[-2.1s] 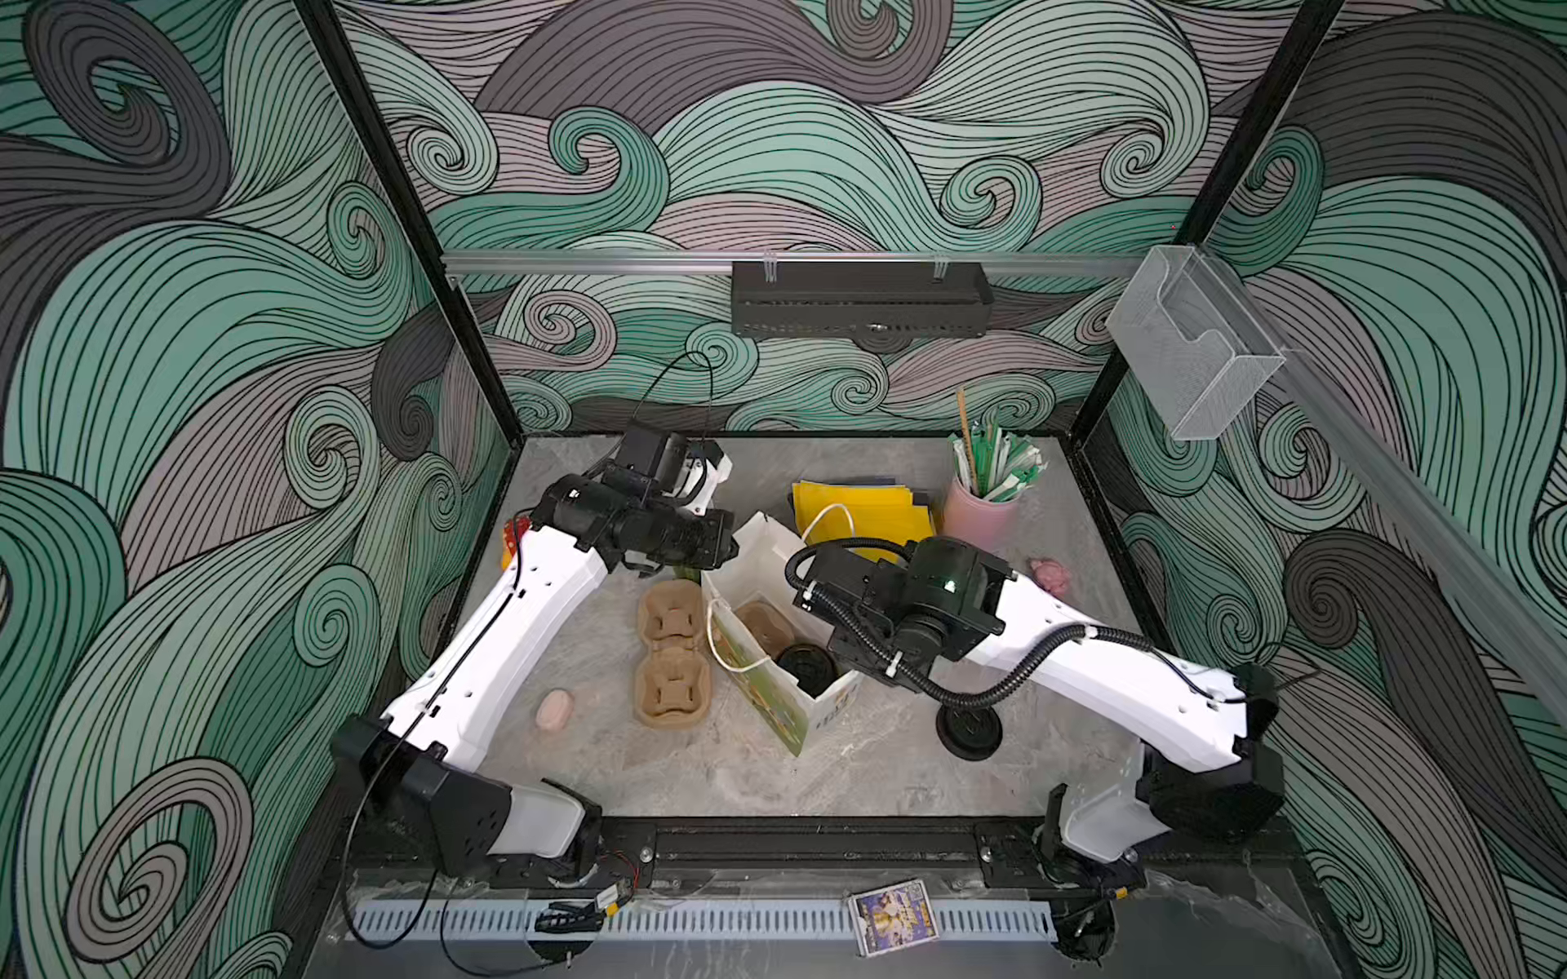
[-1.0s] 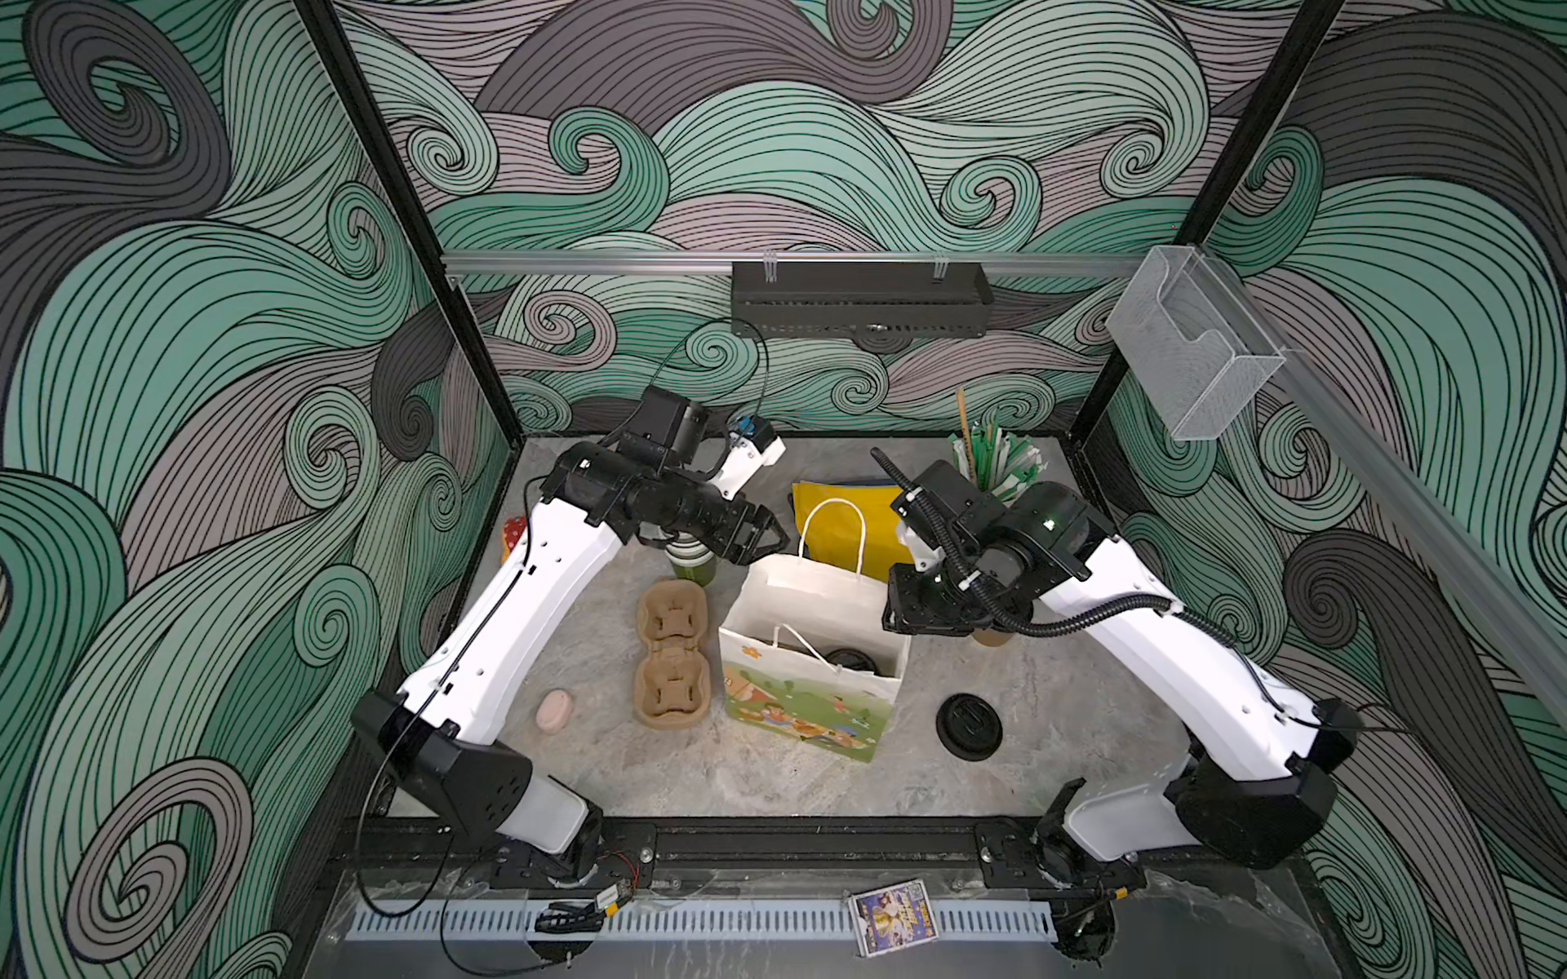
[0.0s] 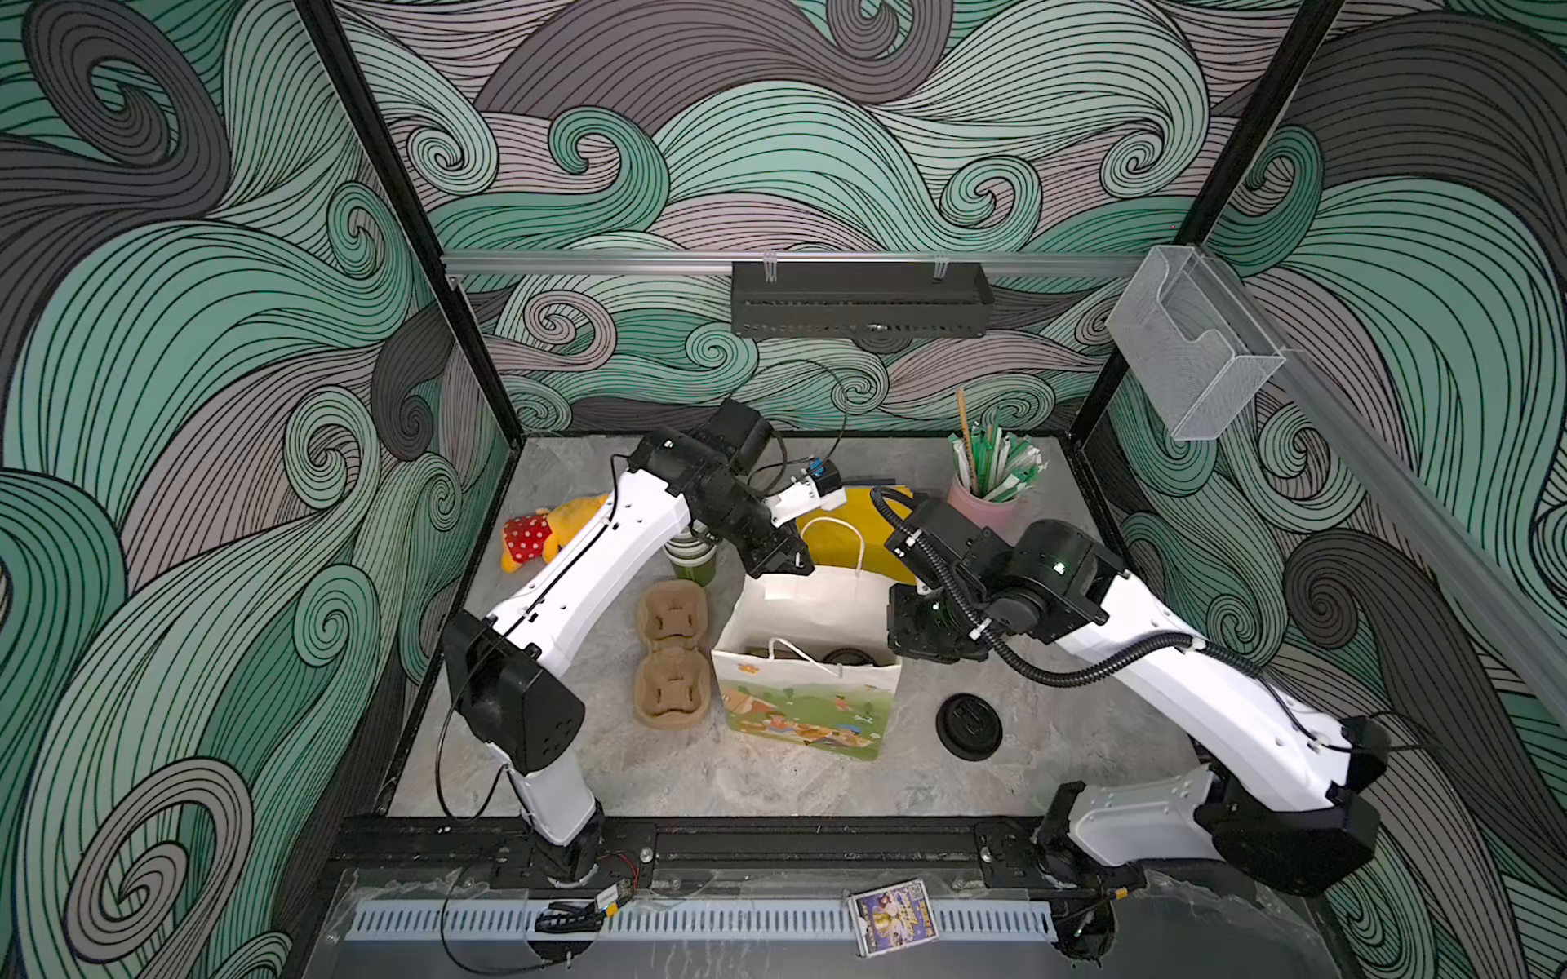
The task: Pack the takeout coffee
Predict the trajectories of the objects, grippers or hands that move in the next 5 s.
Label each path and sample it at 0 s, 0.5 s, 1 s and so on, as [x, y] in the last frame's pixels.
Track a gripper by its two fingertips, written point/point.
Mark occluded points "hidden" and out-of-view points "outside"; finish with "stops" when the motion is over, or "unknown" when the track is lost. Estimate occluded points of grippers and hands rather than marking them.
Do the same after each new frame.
white printed paper bag: [808, 661] [792, 649] [779, 639] [774, 636] [766, 639] [771, 639] [793, 651] [793, 651] [793, 651] [792, 649] [783, 641]
brown coffee cup with black lid: [845, 673] [820, 650] [794, 629] [788, 624] [784, 624] [786, 624] [796, 636] [796, 636] [796, 636] [792, 636] [774, 634]
robot's left gripper: [810, 570]/[811, 571] [768, 580]/[769, 581] [728, 586]/[730, 586] [732, 584]/[744, 579] [688, 573]/[741, 561] [682, 567]/[731, 558] [700, 588]/[750, 581] [698, 612]/[745, 619] [717, 584]/[748, 588] [736, 599]/[738, 599] [715, 611]/[724, 611]
robot's right gripper: [889, 641]/[903, 643] [852, 585]/[899, 588] [904, 597]/[955, 603] [848, 617]/[912, 620] [787, 626]/[839, 631] [828, 625]/[829, 625] [830, 642]/[876, 642] [851, 633]/[918, 630] [821, 611]/[866, 607] [831, 605]/[834, 605] [814, 586]/[816, 586]

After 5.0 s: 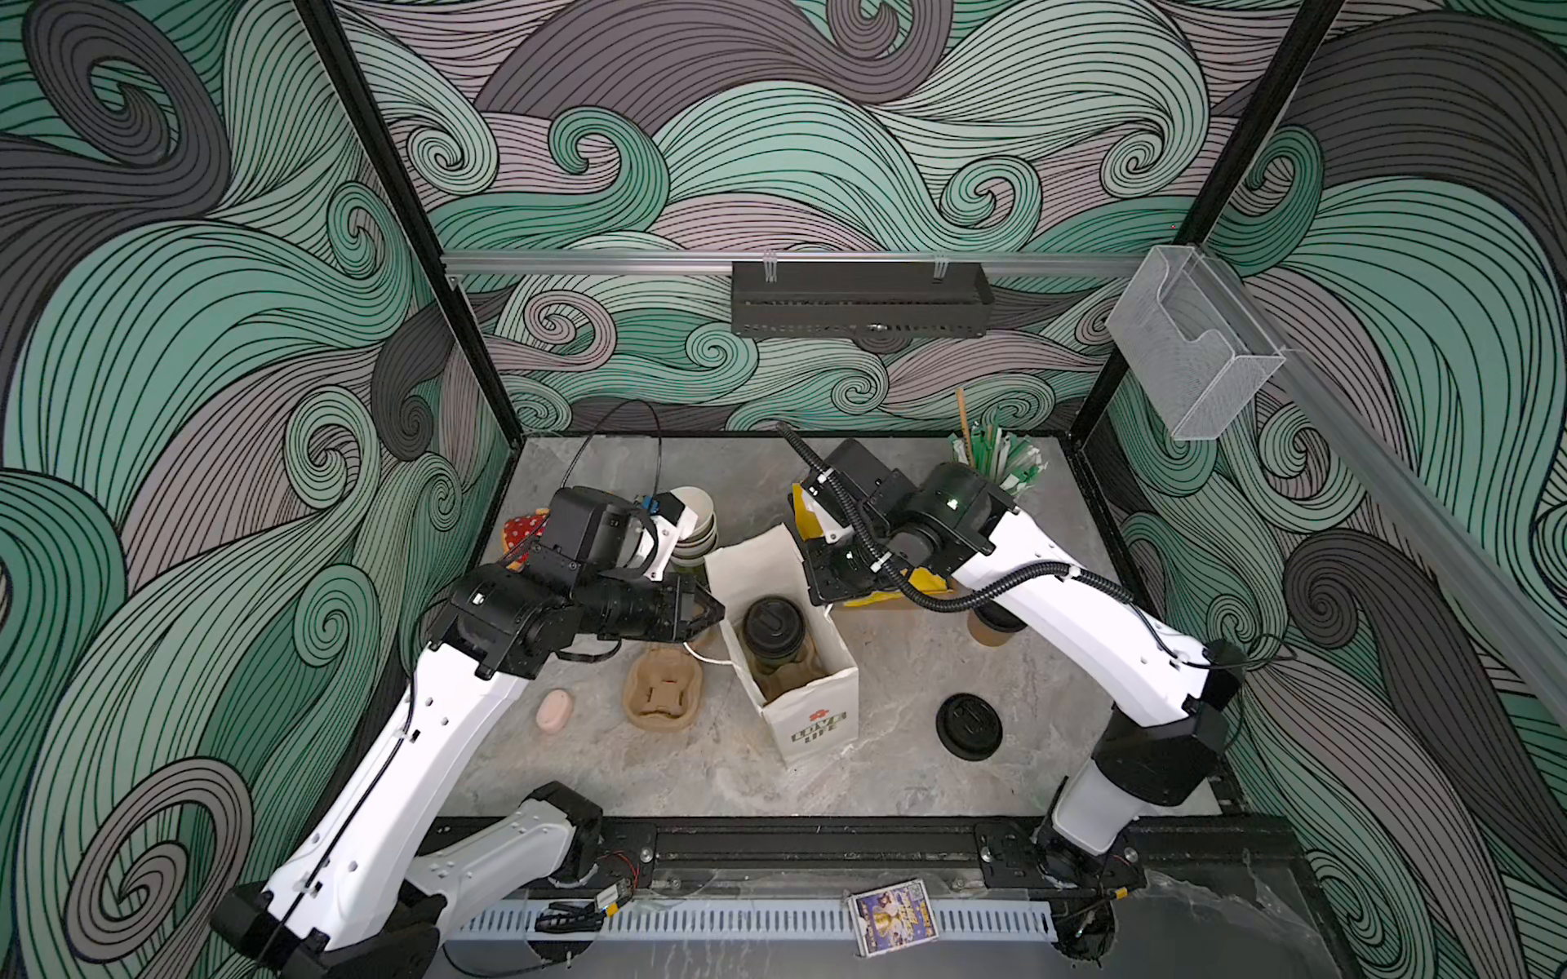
robot's left gripper: [715, 611]/[724, 611] [702, 595]/[724, 594] [705, 582]/[749, 581] [676, 563]/[725, 560] stops
robot's right gripper: [814, 586]/[816, 586] [804, 567]/[808, 566] [834, 572]/[898, 559] [980, 605]/[1047, 631] [989, 610]/[1050, 629] [981, 597]/[1035, 608] [981, 592]/[1032, 600] [978, 598]/[1029, 605] [979, 600]/[1028, 606] [982, 600]/[1025, 606] [994, 589]/[1043, 594]

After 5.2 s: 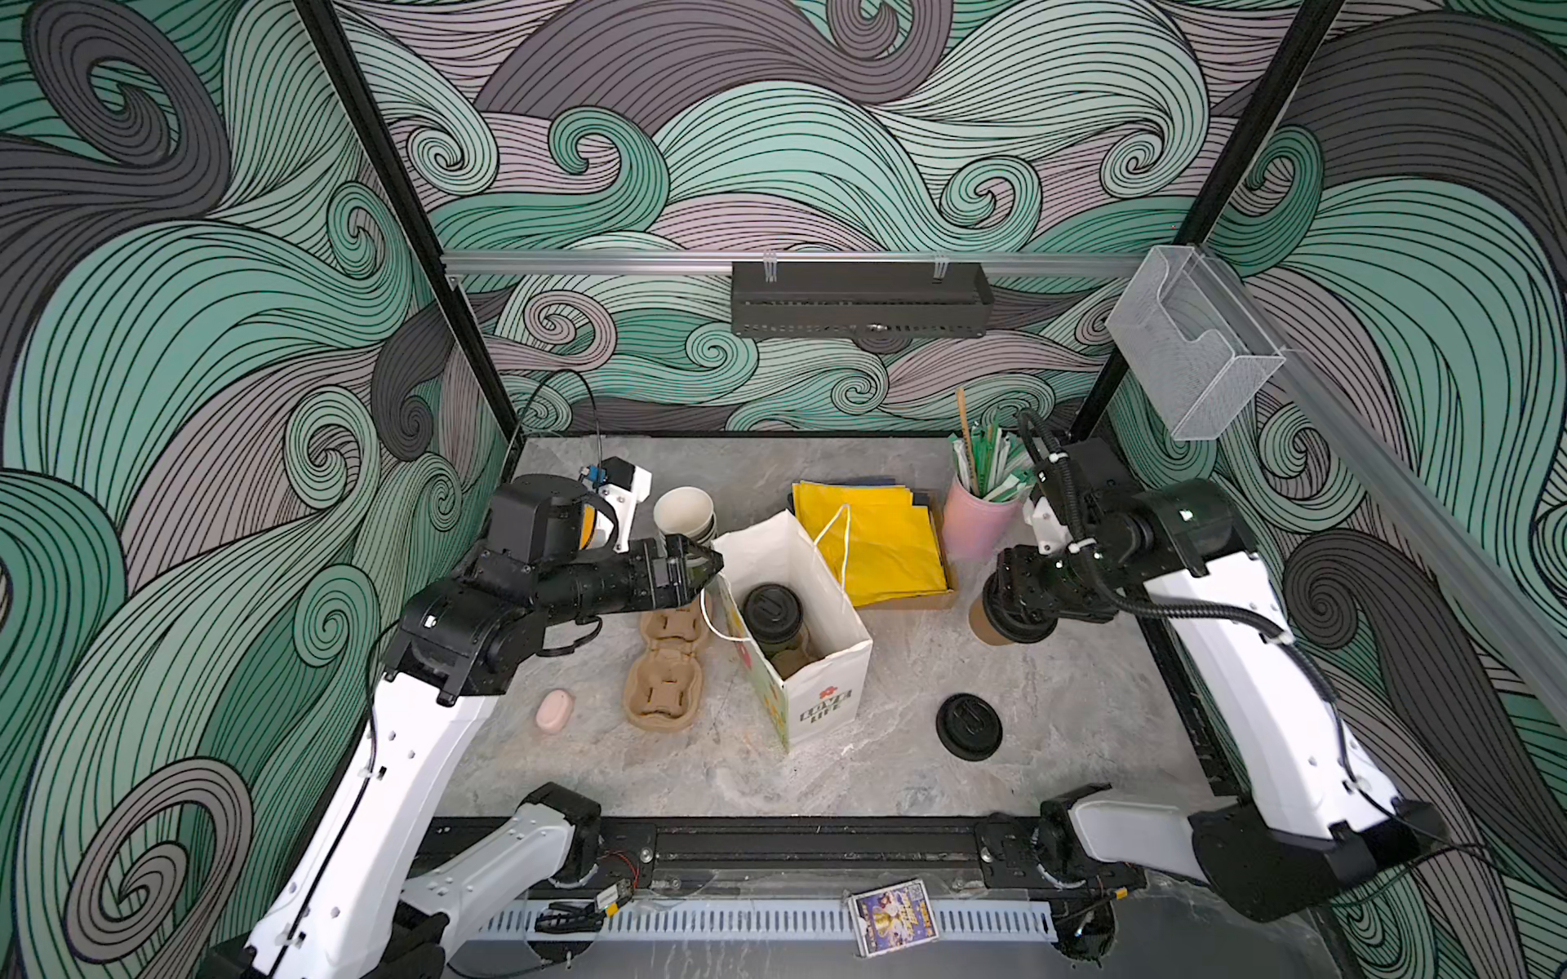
brown coffee cup with black lid: [1011, 612] [925, 622] [828, 583] [796, 605] [791, 619] [793, 627] [796, 635] [798, 642] [800, 649] [801, 656] hidden
robot's left gripper: [673, 566]/[720, 560] [680, 606]/[728, 594] [693, 619]/[723, 611] [711, 623]/[717, 622] stops
robot's right gripper: [994, 600]/[1047, 606] [927, 618]/[975, 617] [832, 580]/[881, 577] [782, 594]/[832, 589] [771, 608]/[820, 602] [780, 613]/[828, 608] [776, 627]/[824, 619] [779, 636]/[825, 627] [779, 644]/[825, 631] stops

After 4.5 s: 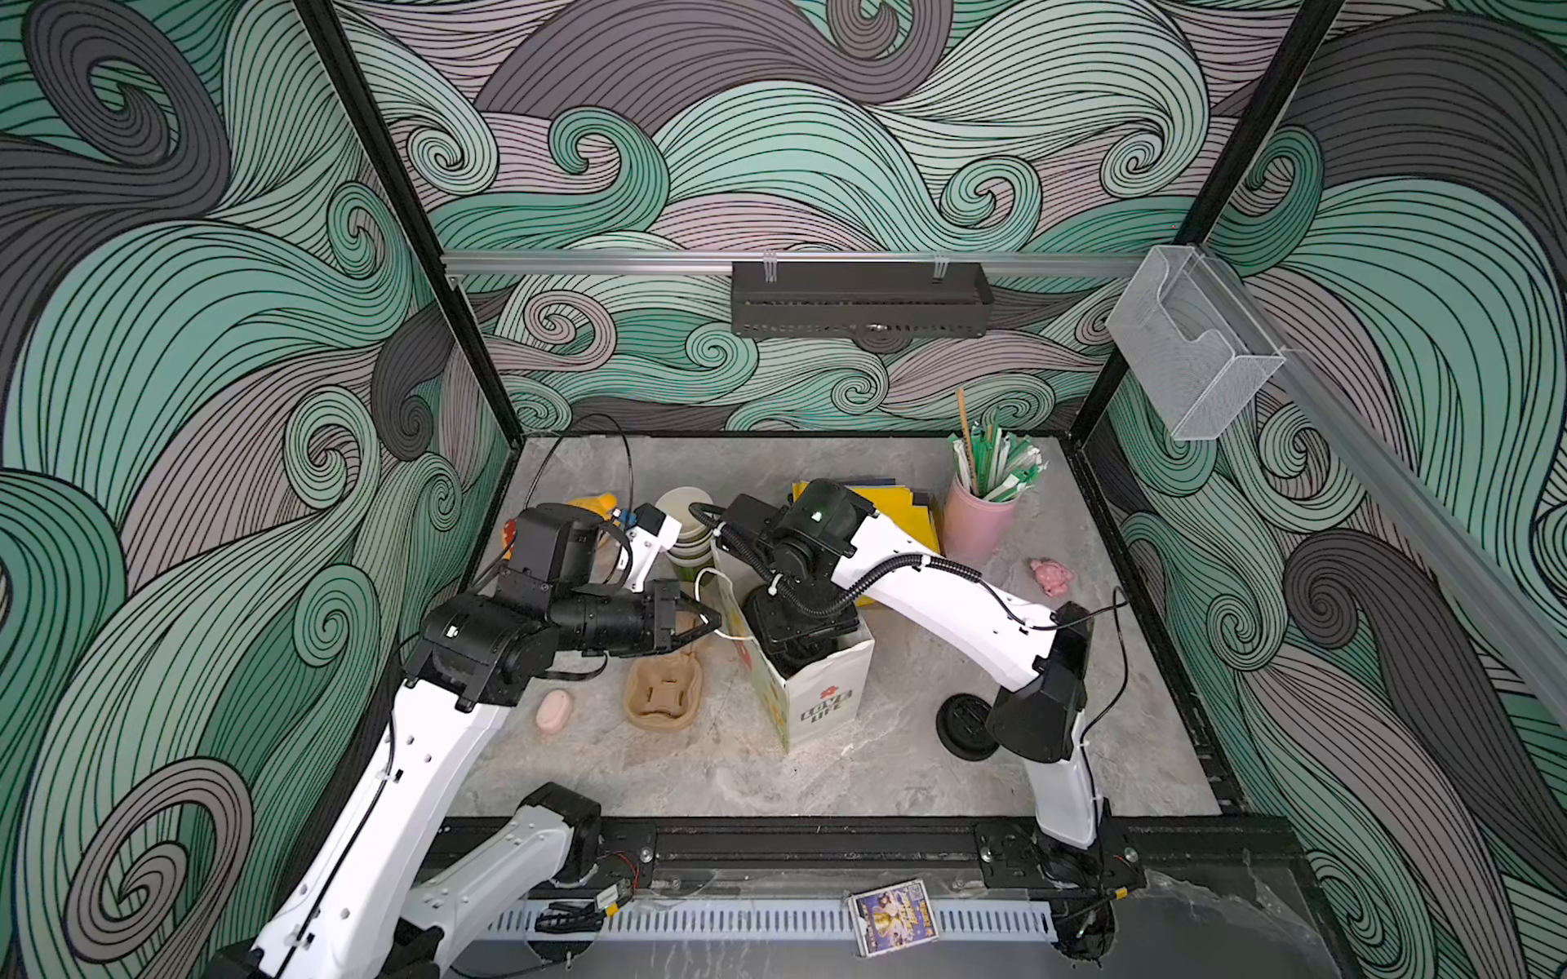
robot's right gripper: [781, 647]/[826, 634] [778, 654]/[822, 639] [784, 655]/[827, 637] [803, 675]/[844, 654] [797, 672]/[838, 653] [788, 673]/[829, 654] [790, 674]/[831, 655] [783, 675]/[825, 658] [774, 678]/[816, 663] [775, 679]/[816, 664] [788, 679]/[830, 662]

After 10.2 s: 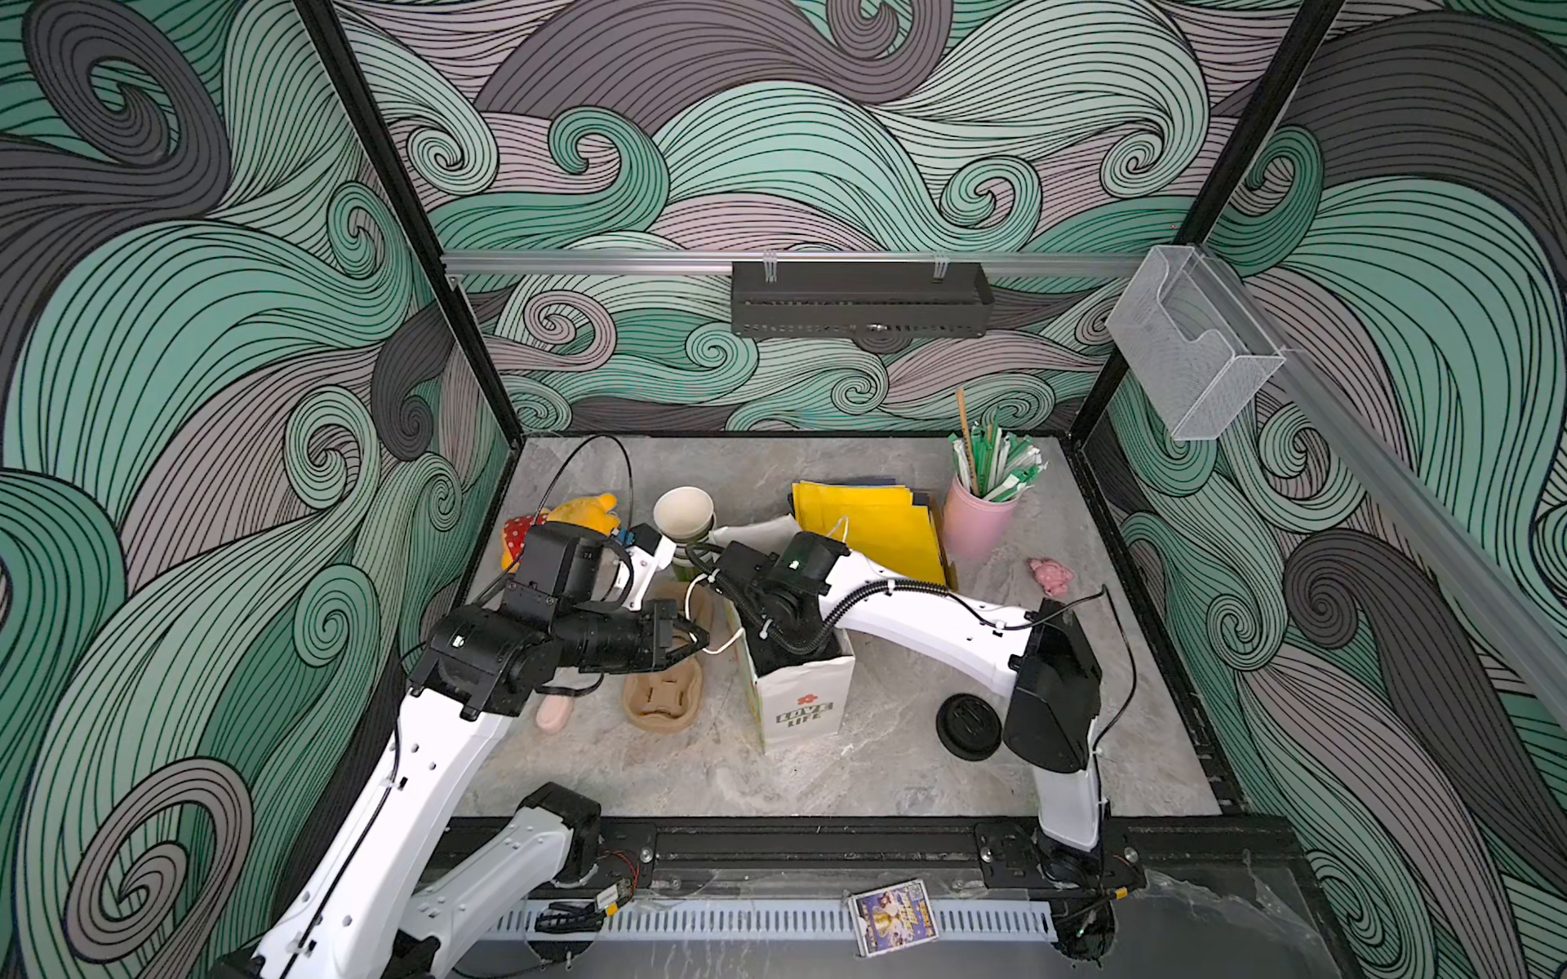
robot's left gripper: [705, 639]/[707, 639] [704, 641]/[705, 640] [701, 642]/[703, 642] [700, 641]/[702, 641] [698, 640]/[699, 640] [697, 640]/[698, 639] [696, 642]/[697, 642] [680, 645]/[705, 643] [611, 563]/[660, 560] [647, 443]/[697, 433] [659, 410]/[708, 400]
robot's right gripper: [767, 681]/[808, 667] [767, 683]/[807, 669] [766, 687]/[806, 672] [767, 687]/[807, 673] [760, 685]/[816, 664] [760, 672]/[822, 649] [763, 649]/[825, 629] [722, 623]/[777, 589] [912, 522]/[959, 518] [967, 475]/[1010, 484] [952, 415]/[990, 415]

